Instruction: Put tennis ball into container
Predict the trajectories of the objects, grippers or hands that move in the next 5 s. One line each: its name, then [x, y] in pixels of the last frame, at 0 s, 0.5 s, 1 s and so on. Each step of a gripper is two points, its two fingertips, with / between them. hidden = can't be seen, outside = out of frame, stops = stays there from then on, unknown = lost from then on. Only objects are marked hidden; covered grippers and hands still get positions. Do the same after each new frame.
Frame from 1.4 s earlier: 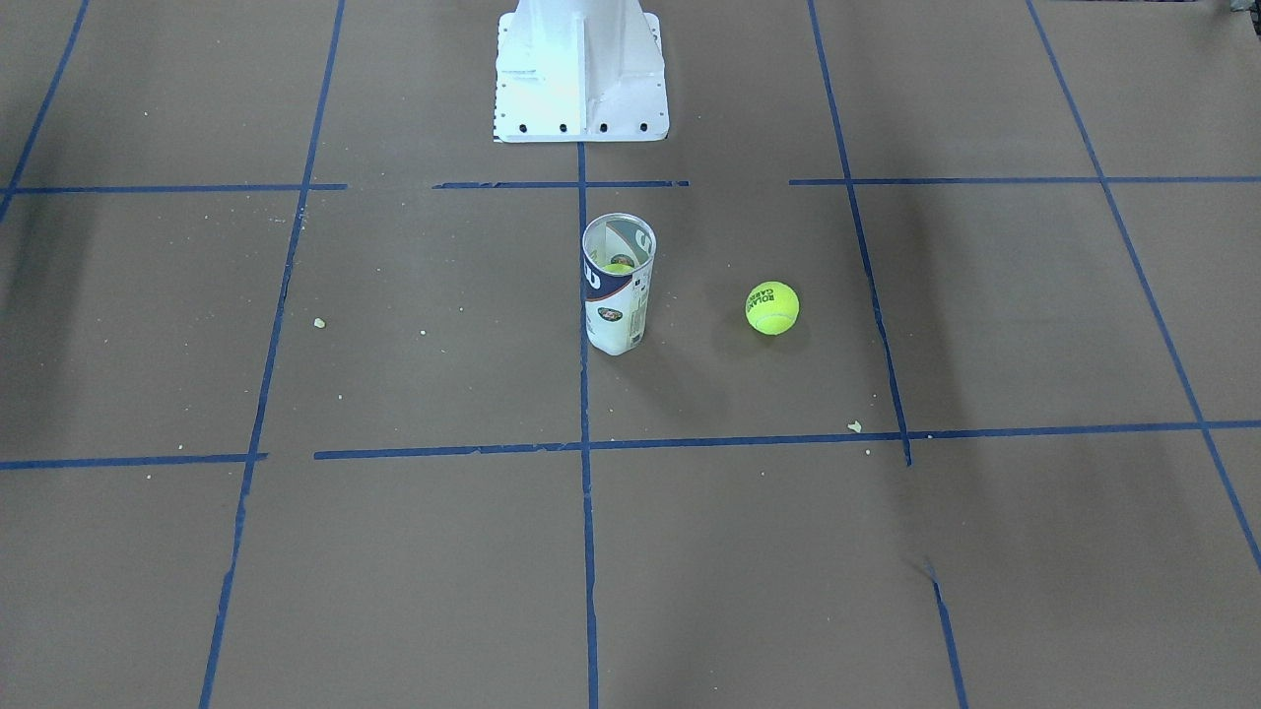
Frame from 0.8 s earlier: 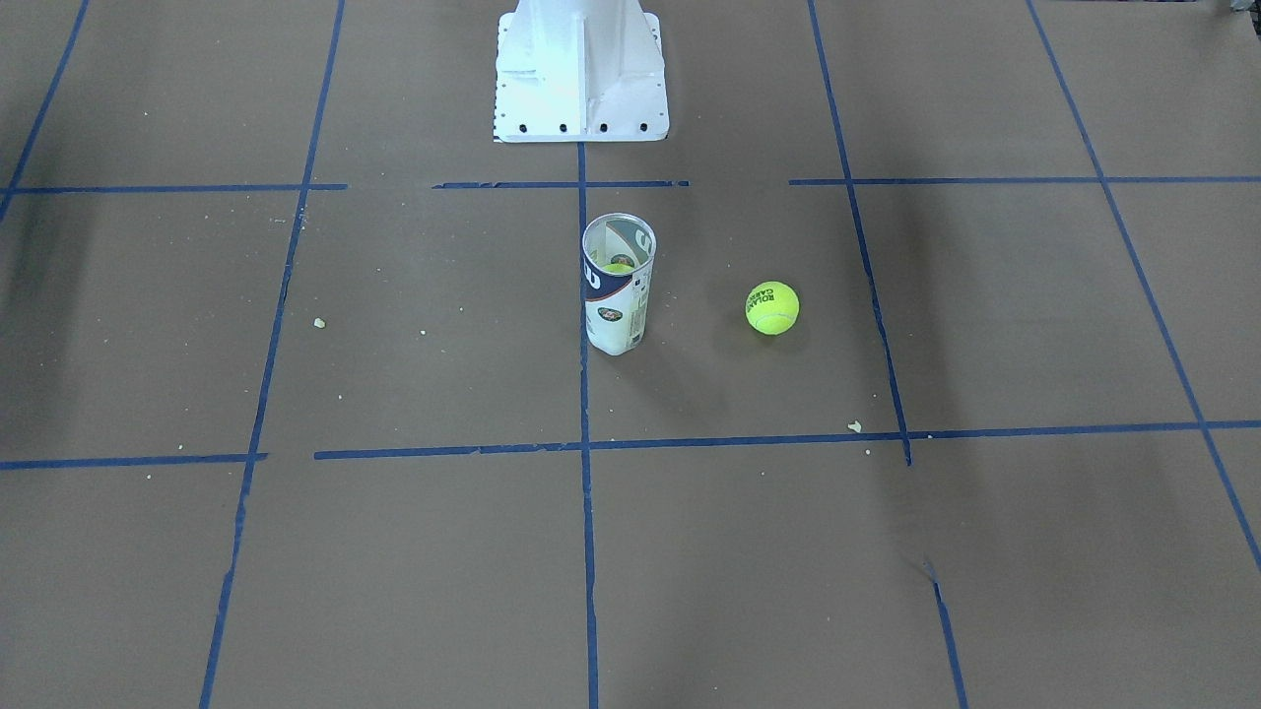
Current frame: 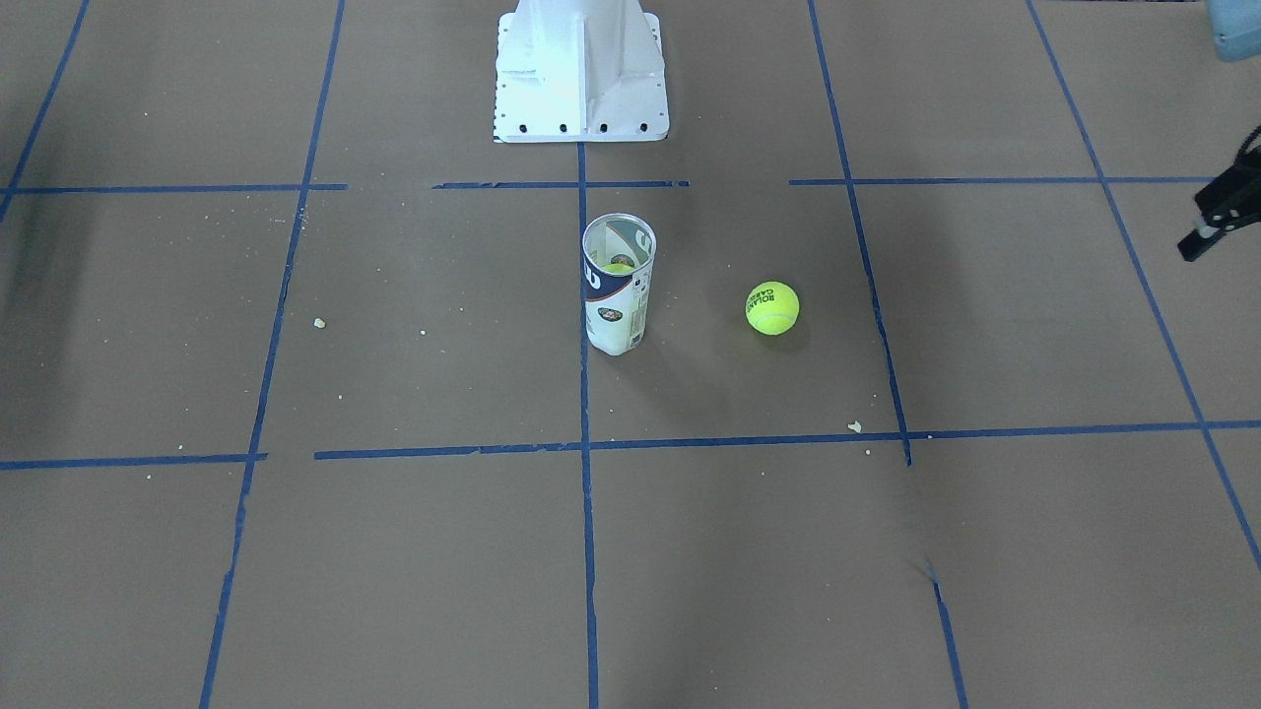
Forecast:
yellow tennis ball: [772, 307] [772, 307] [772, 307] [772, 307] [772, 307] [772, 307] [772, 307] [771, 294] [786, 234] [800, 173] [678, 186]
black robot gripper: [1186, 256]/[1259, 276] [1034, 270]/[1108, 282] [881, 285]/[954, 287] [764, 297]/[836, 293] [746, 302]/[815, 298] [744, 305]/[808, 301] [741, 308]/[802, 304] [745, 295]/[799, 290] [755, 236]/[818, 229] [764, 177]/[837, 167] [644, 189]/[713, 183]

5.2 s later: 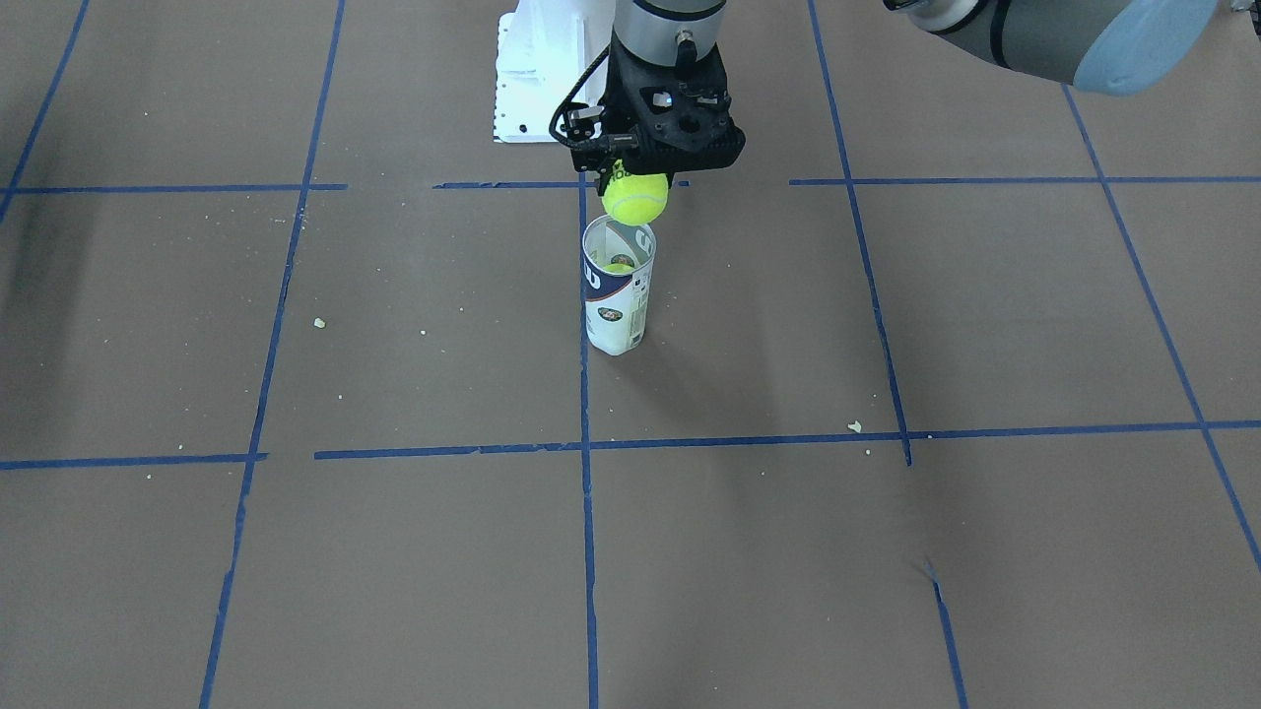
yellow tennis ball: [634, 191] [629, 215] [623, 239] [619, 256] stops
black robot gripper: [601, 193]/[668, 189] [594, 203]/[668, 198] [588, 213]/[668, 208] [585, 217]/[671, 212] [606, 205]/[700, 203] [729, 207]/[828, 218] [1127, 313]/[1243, 339] outside outside outside outside

